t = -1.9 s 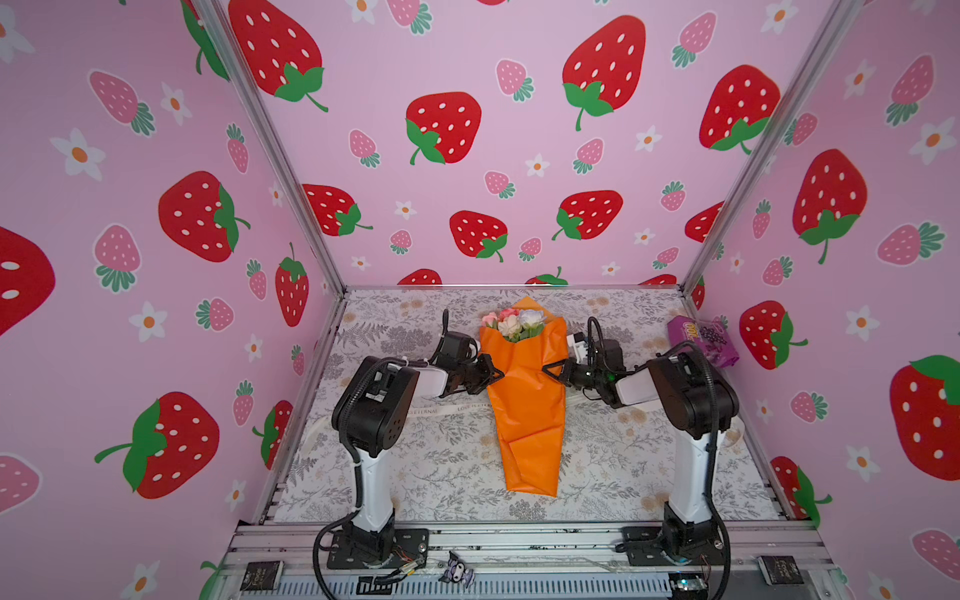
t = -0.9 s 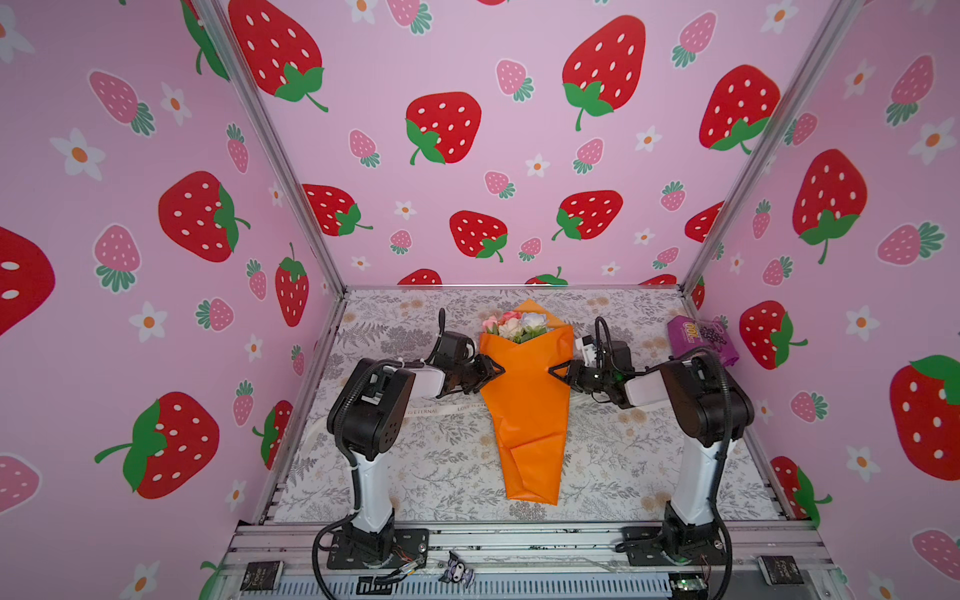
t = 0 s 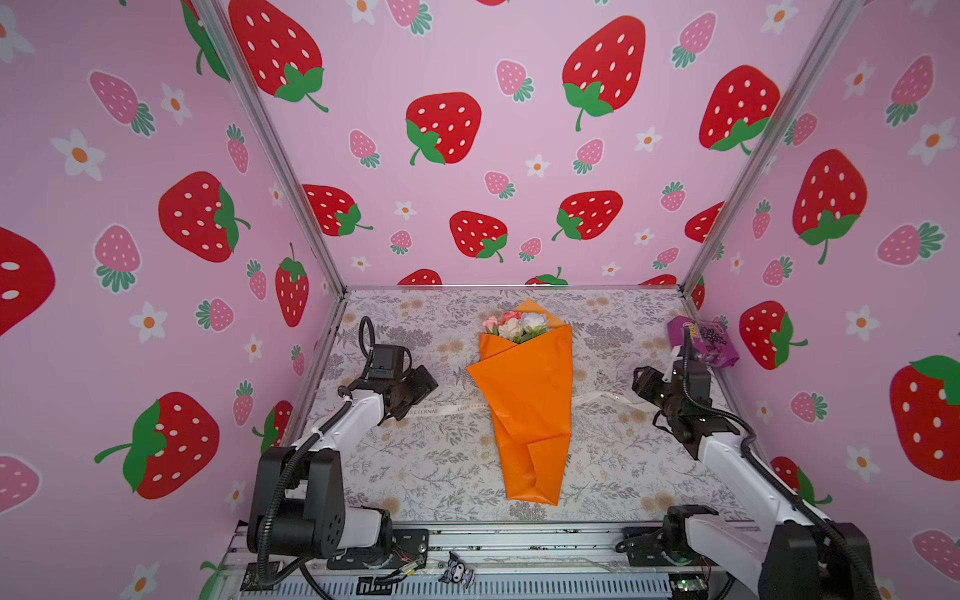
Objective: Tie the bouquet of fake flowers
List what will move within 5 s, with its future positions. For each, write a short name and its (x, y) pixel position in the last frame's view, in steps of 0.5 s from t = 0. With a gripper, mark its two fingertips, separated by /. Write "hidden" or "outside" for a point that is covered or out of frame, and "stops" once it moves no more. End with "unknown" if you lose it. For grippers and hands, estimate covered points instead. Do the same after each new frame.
left gripper: (437, 385)/(423, 367) (408, 391)/(394, 378) (410, 396)/(398, 384) (411, 391)/(400, 380) (410, 389)/(399, 378) (405, 393)/(396, 383) (401, 392)/(396, 385) (404, 388)/(401, 384) (410, 385)/(407, 380) (415, 381)/(413, 376) (418, 378)/(415, 374)
right gripper: (636, 371)/(631, 387) (654, 382)/(645, 400) (663, 387)/(651, 405) (662, 400)/(654, 411) (660, 407)/(655, 413) (658, 408)/(654, 412) (658, 408)/(654, 412) (662, 402)/(658, 407) (671, 389)/(667, 394) (679, 375)/(677, 381) (672, 372)/(669, 378)

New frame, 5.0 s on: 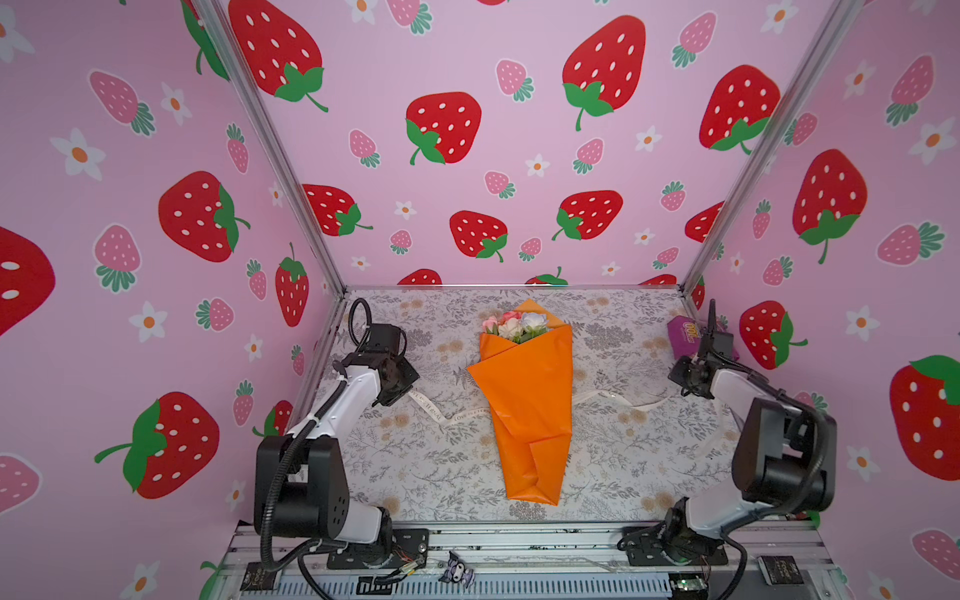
cream printed ribbon: (528, 403) (522, 393) (509, 392) (496, 392) (494, 390) (495, 388) (495, 387) (502, 384) (513, 381) (524, 379) (526, 378)
left gripper: (418, 378)/(415, 374) (434, 371)/(430, 366) (436, 375)/(433, 369) (439, 379)/(436, 373) (466, 374)/(463, 369) (498, 367)/(496, 362) (518, 363)/(516, 358) (501, 364)/(502, 358) (503, 376)/(509, 369) (508, 394)/(515, 388) (510, 400)/(517, 395)
right gripper: (672, 372)/(669, 378) (590, 331)/(590, 340) (525, 347)/(527, 355) (461, 363)/(464, 369) (474, 367)/(478, 375) (505, 369)/(510, 379) (518, 361)/(519, 371) (538, 351)/(540, 355) (556, 342)/(557, 348) stops

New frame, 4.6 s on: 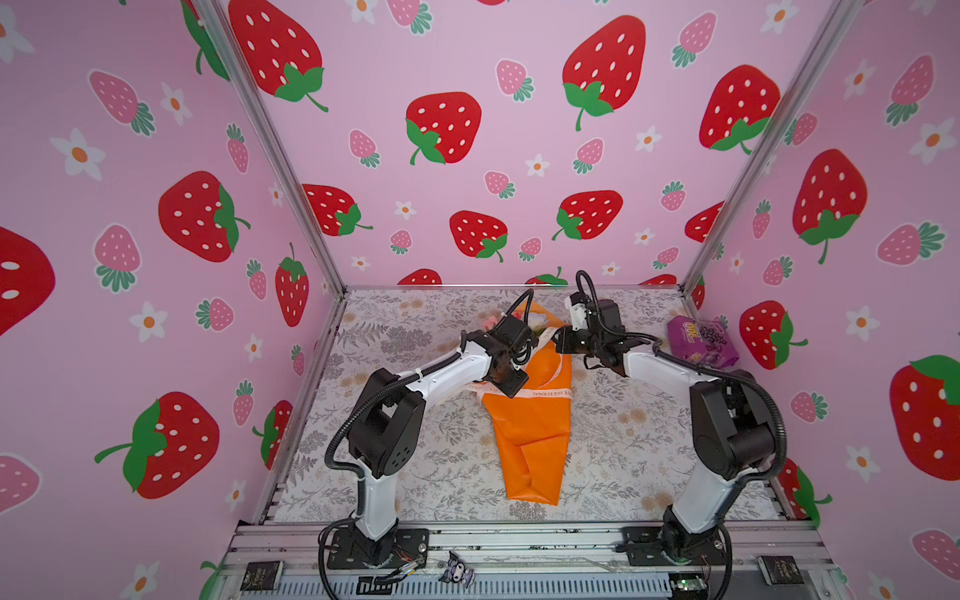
right gripper: (554, 334)/(555, 340) (557, 339)/(557, 345) (560, 343)/(560, 349) (561, 342)/(561, 348) (559, 334)/(559, 340) (547, 333)/(547, 339) (538, 336)/(542, 346) (533, 358)/(537, 367) (552, 360)/(558, 372) (544, 379)/(548, 392) (537, 398)/(538, 413)

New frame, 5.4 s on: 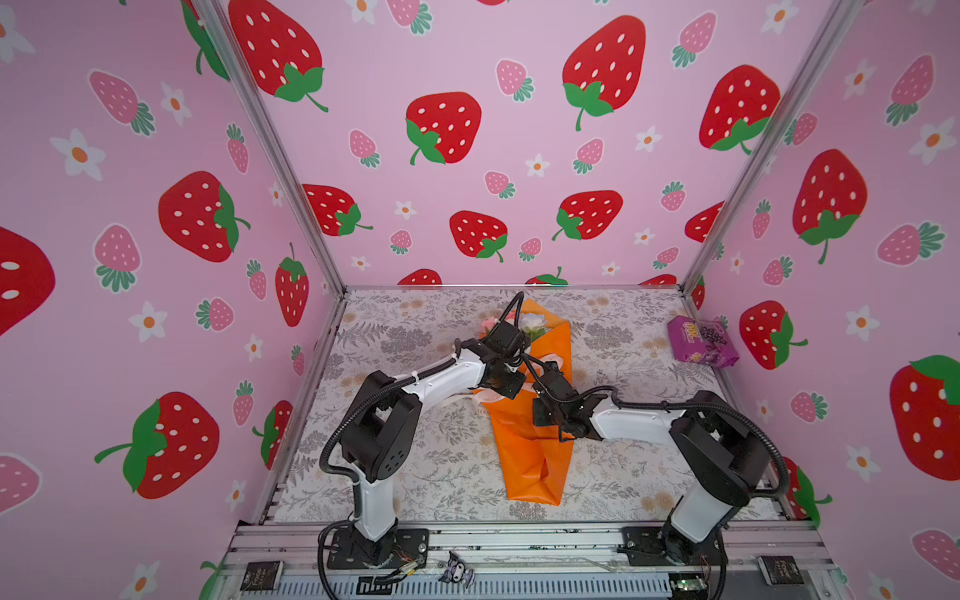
cream printed ribbon: (518, 384) (515, 384) (513, 384) (510, 384) (509, 384) (509, 383) (508, 386) (504, 393) (494, 396) (501, 403) (503, 405)
left gripper: (510, 397)/(514, 394) (501, 391)/(506, 388) (482, 387)/(486, 384) (462, 390)/(467, 386) (453, 392)/(457, 388) (450, 394)/(455, 389) (445, 393)/(449, 387) (436, 390)/(439, 384) (428, 400)/(430, 394) (435, 405)/(435, 399) (437, 406)/(437, 400)
right gripper: (534, 403)/(534, 417) (551, 403)/(551, 417) (560, 403)/(560, 417) (562, 403)/(562, 417) (564, 404)/(564, 417) (566, 405)/(566, 418) (590, 402)/(588, 415) (641, 395)/(636, 408) (663, 399)/(657, 411) (640, 390)/(638, 405) (585, 409)/(592, 423)

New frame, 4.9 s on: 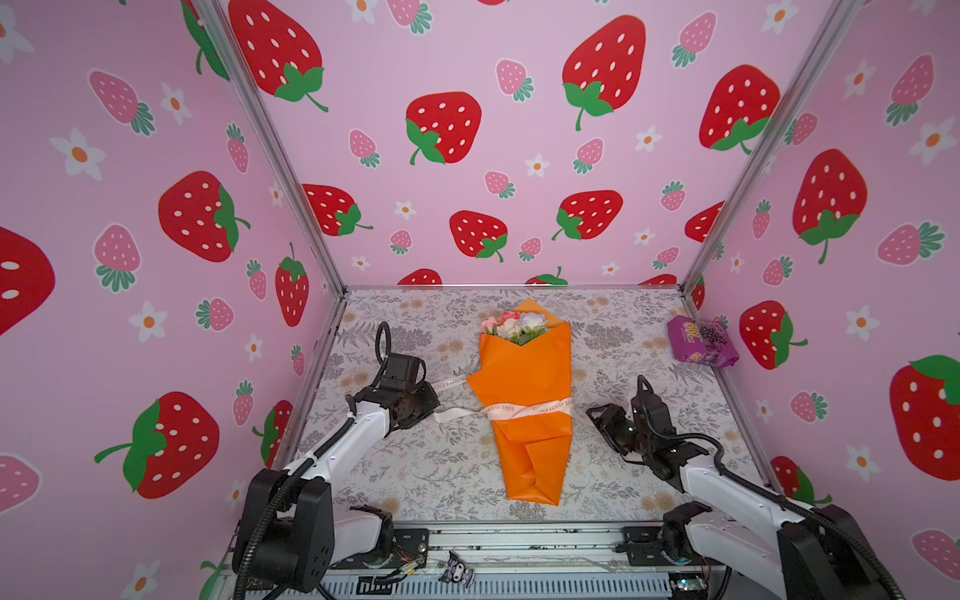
cream printed ribbon: (502, 405) (504, 405) (505, 404) (506, 402) (506, 400) (506, 401) (507, 404) (509, 410) (513, 416) stops
left gripper: (437, 406)/(437, 400) (441, 402)/(439, 396) (442, 402)/(441, 396) (442, 402)/(441, 396) (435, 404)/(435, 398) (415, 408)/(415, 402) (398, 414)/(398, 408) (381, 421)/(382, 415) (375, 423)/(377, 417) (379, 411)/(377, 404) (391, 387)/(377, 369)
right gripper: (586, 409)/(594, 423) (578, 409)/(583, 424) (582, 411)/(585, 421) (581, 399)/(583, 406) (590, 390)/(592, 396) (606, 390)/(606, 395) (620, 391)/(618, 397) (642, 384)/(640, 389) (663, 383)/(661, 388) (666, 375)/(663, 384) (658, 357)/(654, 378)

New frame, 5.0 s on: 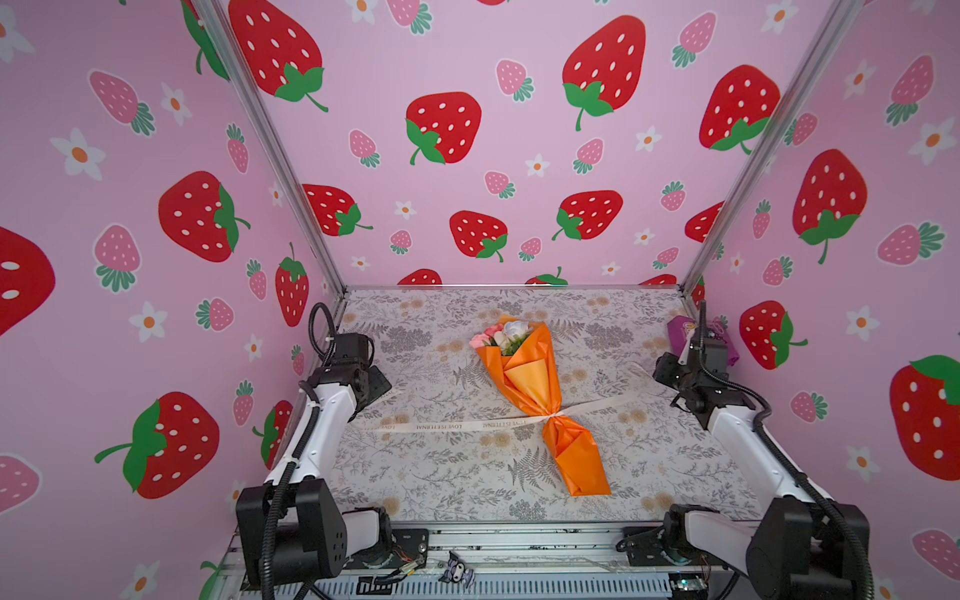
cream printed ribbon: (513, 420) (517, 420) (537, 418) (526, 418) (519, 418) (519, 418) (519, 418) (519, 418) (527, 415) (536, 414) (538, 415)
left gripper: (391, 387)/(377, 369) (444, 393)/(432, 370) (466, 397)/(458, 374) (464, 416)/(472, 395) (460, 427)/(479, 410) (457, 427)/(478, 415) (457, 428)/(478, 418) (460, 430)/(478, 422) (472, 424)/(487, 416) (499, 412)/(507, 404) (509, 411)/(515, 403)
right gripper: (658, 357)/(654, 378) (612, 377)/(620, 394) (558, 430)/(566, 436) (590, 405)/(595, 421) (611, 391)/(613, 414) (615, 394)/(616, 416) (619, 394)/(619, 418) (619, 394)/(619, 418) (604, 390)/(611, 416) (570, 391)/(566, 411) (543, 392)/(534, 411)

